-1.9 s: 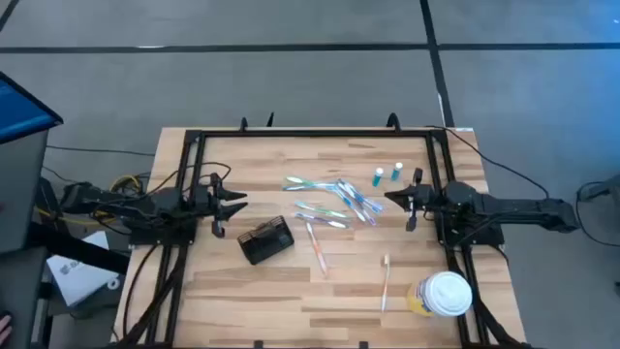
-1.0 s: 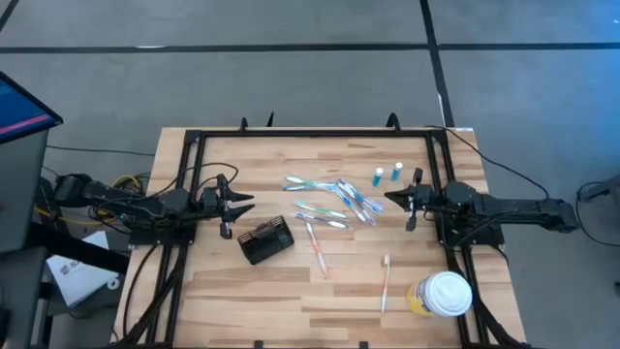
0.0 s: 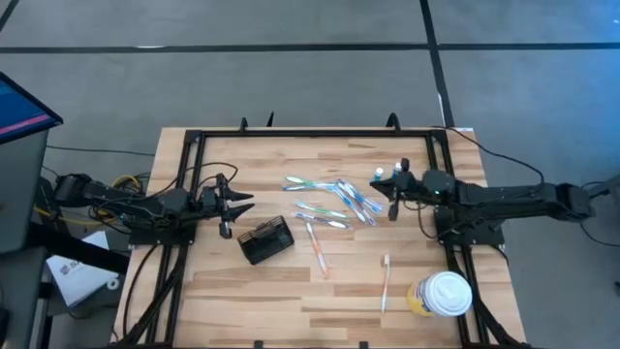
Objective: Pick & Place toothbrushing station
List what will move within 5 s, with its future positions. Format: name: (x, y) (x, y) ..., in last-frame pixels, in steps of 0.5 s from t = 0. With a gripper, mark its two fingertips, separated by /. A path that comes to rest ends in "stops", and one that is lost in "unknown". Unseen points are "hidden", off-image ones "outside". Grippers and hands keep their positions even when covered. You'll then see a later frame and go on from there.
robot's right gripper: (369, 183)/(369, 183) (350, 175)/(350, 175) (337, 184)/(337, 180) (332, 190)/(333, 180) (334, 189)/(335, 178) (333, 187)/(334, 179) (333, 187)/(334, 182) (335, 187)/(335, 187) (333, 183)/(333, 183) (331, 172)/(331, 172) (322, 170)/(322, 170)

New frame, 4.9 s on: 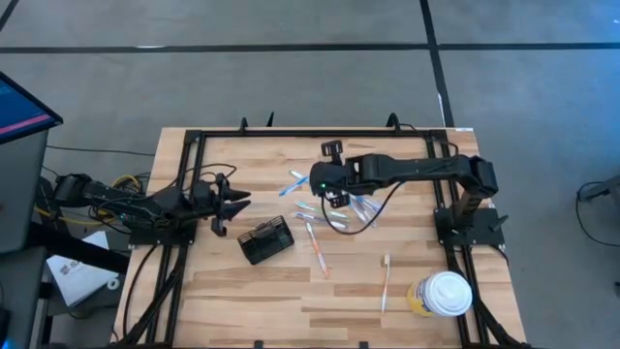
blue toothbrush: (304, 180) (297, 189) (296, 196) (298, 199) (295, 203) (294, 204) (295, 200) (295, 200) (292, 197) (274, 205) (261, 221)
robot's left gripper: (251, 195)/(251, 201) (262, 184)/(262, 190) (295, 182)/(294, 187) (306, 183)/(303, 190) (307, 187)/(304, 194) (307, 192)/(304, 198) (309, 193)/(308, 194) (308, 194)/(308, 194) (305, 194)/(305, 194) (282, 198)/(282, 199) (269, 217)/(269, 217)
robot's right gripper: (324, 169)/(324, 169) (318, 175)/(318, 175) (318, 181)/(318, 181) (320, 185)/(320, 185) (316, 187)/(316, 187) (313, 187)/(313, 187) (314, 187)/(314, 187) (314, 187)/(314, 187) (315, 191)/(314, 183) (317, 193)/(317, 182) (321, 191)/(321, 182)

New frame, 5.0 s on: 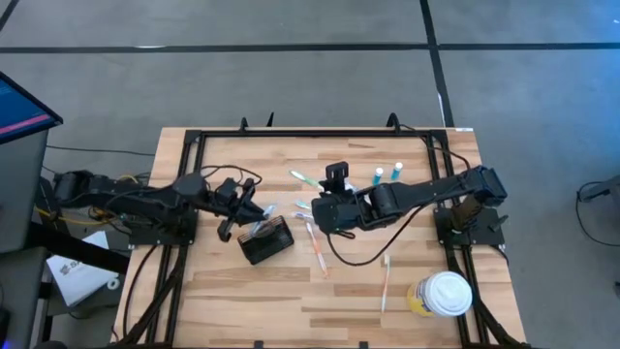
blue toothbrush: (261, 221) (256, 229) stops
robot's left gripper: (269, 217)/(269, 217) (261, 225)/(261, 225) (256, 227)/(256, 227) (252, 227)/(252, 227) (258, 228)/(258, 229) (258, 229)/(258, 230) (257, 236)/(257, 236) stops
robot's right gripper: (321, 191)/(321, 182) (325, 184)/(326, 176) (334, 178)/(335, 170) (336, 183)/(337, 174) (342, 190)/(343, 182) (342, 196)/(343, 188) stops

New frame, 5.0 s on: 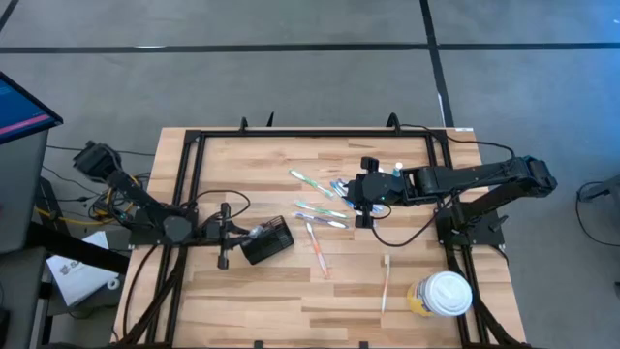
robot's left gripper: (255, 234)/(255, 236) (248, 232)/(249, 234) (247, 228)/(247, 230) (246, 225)/(247, 233) (246, 225)/(248, 236) (248, 234)/(248, 246) (247, 231)/(248, 243) (244, 224)/(245, 237) (236, 211)/(237, 224) (237, 196)/(241, 209) (257, 186)/(259, 197)

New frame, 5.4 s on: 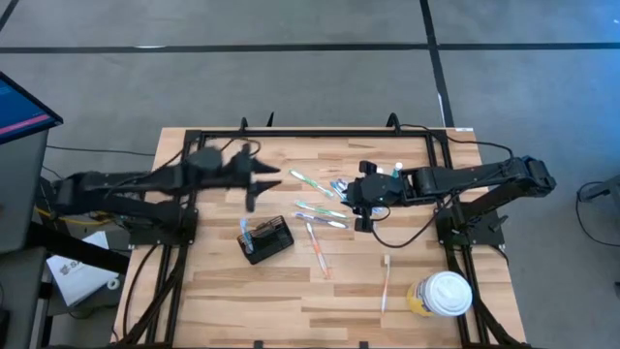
green toothbrush: (312, 183) (312, 183) (312, 183) (312, 183) (312, 183) (312, 184) (312, 186) (314, 187) (314, 185) (314, 181) (299, 179)
robot's left gripper: (281, 170)/(282, 180) (313, 157)/(314, 166) (317, 172)/(317, 181) (317, 179)/(316, 188) (318, 182)/(317, 191) (321, 185)/(320, 193) (323, 189)/(322, 196) (324, 193)/(323, 199) (323, 196)/(323, 197) (326, 187)/(326, 187) (310, 179)/(310, 180)
robot's right gripper: (342, 202)/(343, 194) (344, 208)/(345, 200) (347, 217)/(347, 208) stops

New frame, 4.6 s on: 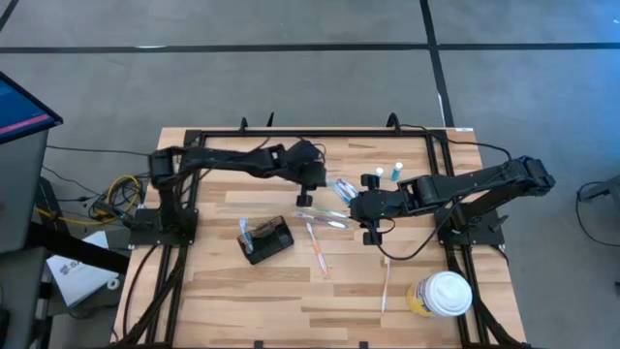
green toothbrush: (311, 179) (295, 178) (277, 184) (261, 193) (251, 208) (249, 217) (249, 230) (248, 241) (244, 245) stops
robot's left gripper: (325, 186)/(325, 186) (305, 178)/(305, 178) (285, 178)/(285, 178) (270, 187)/(270, 188) (257, 200)/(257, 201) (254, 211)/(254, 211) (255, 227)/(255, 227) (251, 238)/(251, 238) (244, 245)/(244, 245) (244, 244)/(244, 244) (248, 248)/(248, 248)

